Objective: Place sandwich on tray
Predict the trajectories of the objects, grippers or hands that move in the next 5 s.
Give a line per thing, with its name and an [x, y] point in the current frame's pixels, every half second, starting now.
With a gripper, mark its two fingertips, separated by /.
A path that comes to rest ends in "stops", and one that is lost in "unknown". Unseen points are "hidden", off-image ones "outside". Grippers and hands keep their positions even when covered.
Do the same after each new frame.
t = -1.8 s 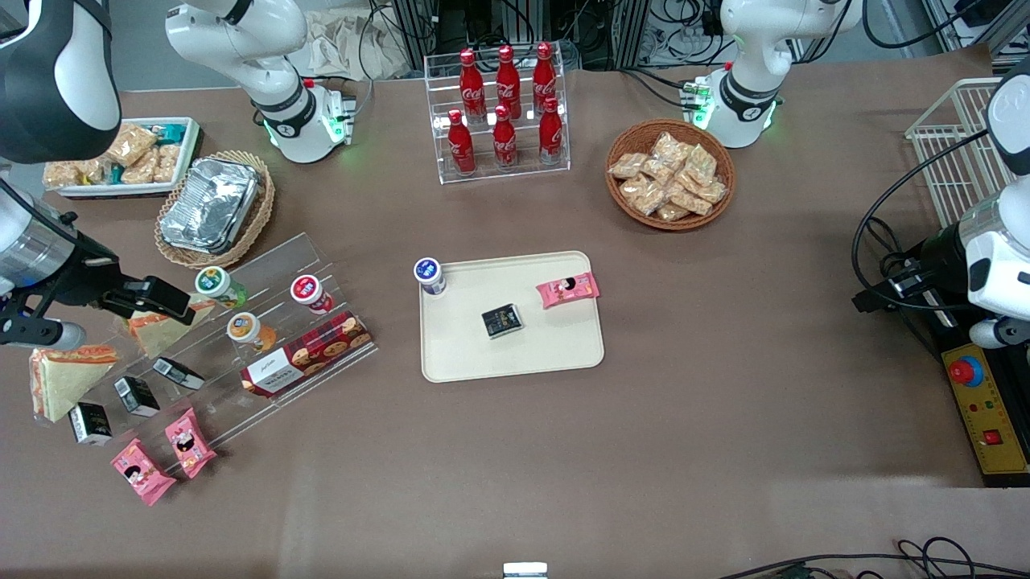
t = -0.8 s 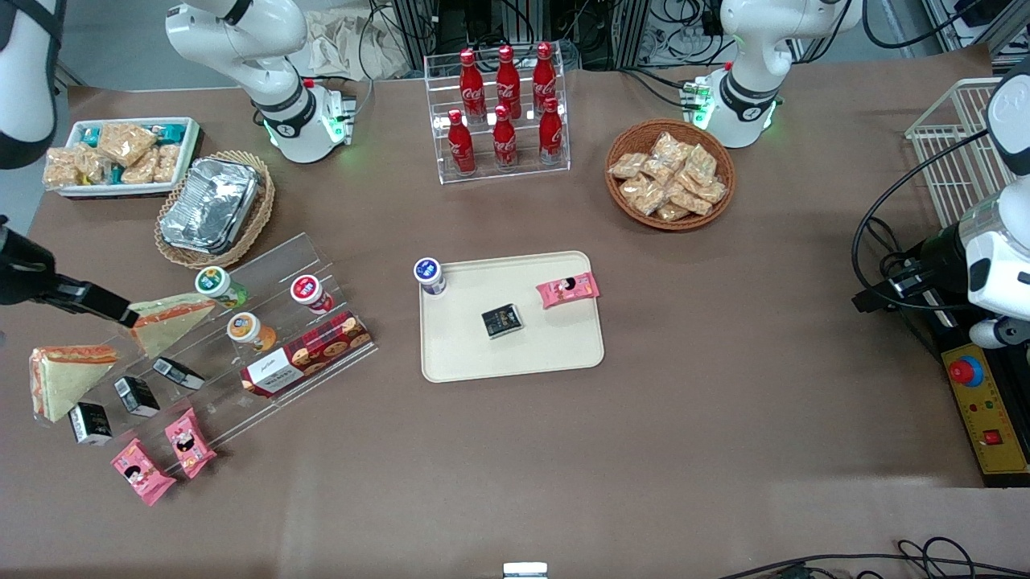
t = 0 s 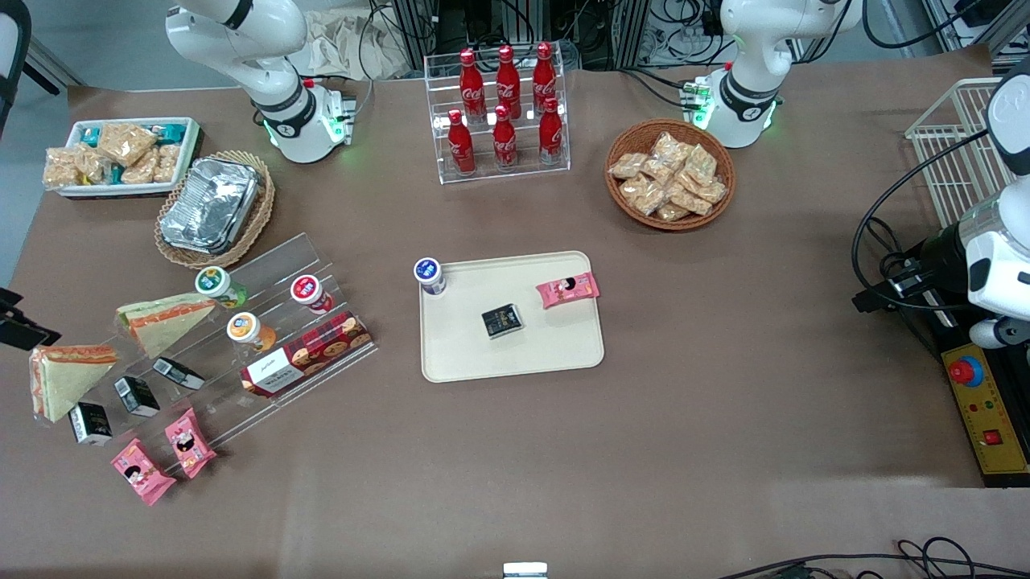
wrapped triangular sandwich: [66, 376] [66, 376] [66, 376] [66, 376] [66, 376] [66, 376] [64, 368] [60, 353] [65, 316] [155, 289] [283, 296]
gripper: [20, 303]/[56, 339] outside/[5, 355] outside/[16, 383] [6, 363]/[34, 396] [29, 361]/[55, 392] [46, 358]/[72, 386] [57, 364]/[70, 373] [62, 354]/[69, 359] [56, 315]/[62, 321] [143, 287]/[149, 297] [275, 293]/[278, 306]

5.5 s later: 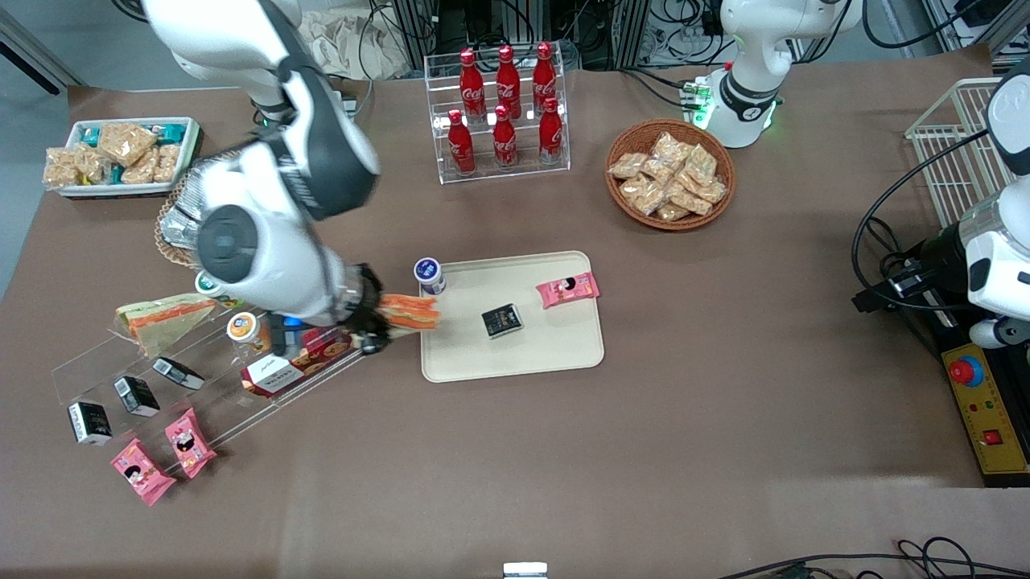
wrapped triangular sandwich: [397, 314] [471, 328] [487, 341] [495, 345] stops
gripper: [390, 316]/[392, 328] [468, 327]/[470, 338] [483, 342]/[484, 352] [494, 345]/[495, 355] [497, 340]/[500, 354] [494, 332]/[500, 366] [498, 333]/[504, 368] [498, 323]/[506, 360] [471, 298]/[485, 341] [407, 278]/[433, 319] [329, 278]/[374, 302]

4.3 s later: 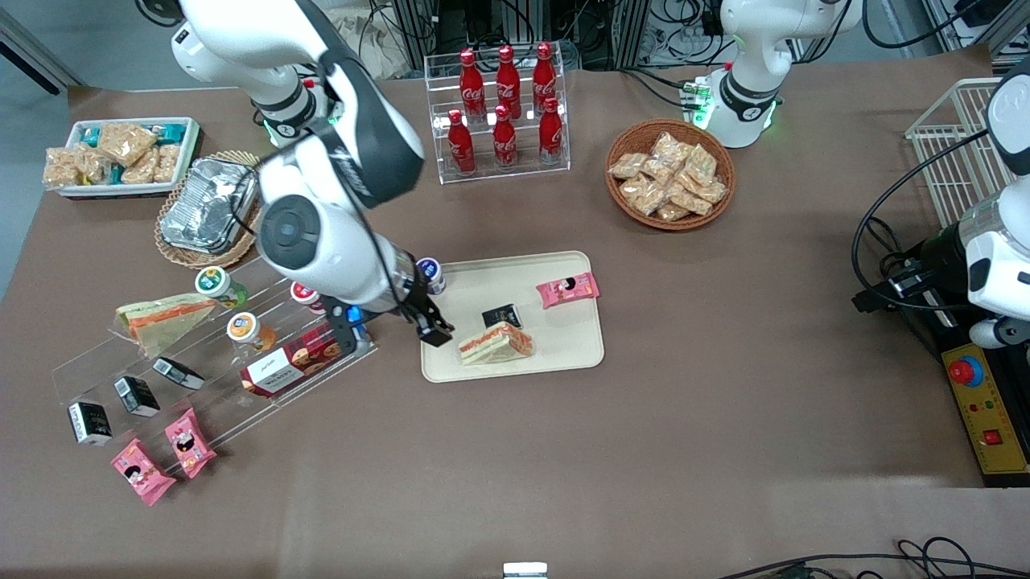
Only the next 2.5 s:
gripper: [430, 286]/[450, 330] [356, 275]/[395, 304] [287, 288]/[341, 296] [203, 307]/[263, 296] [175, 311]/[237, 302] [123, 318]/[184, 315]

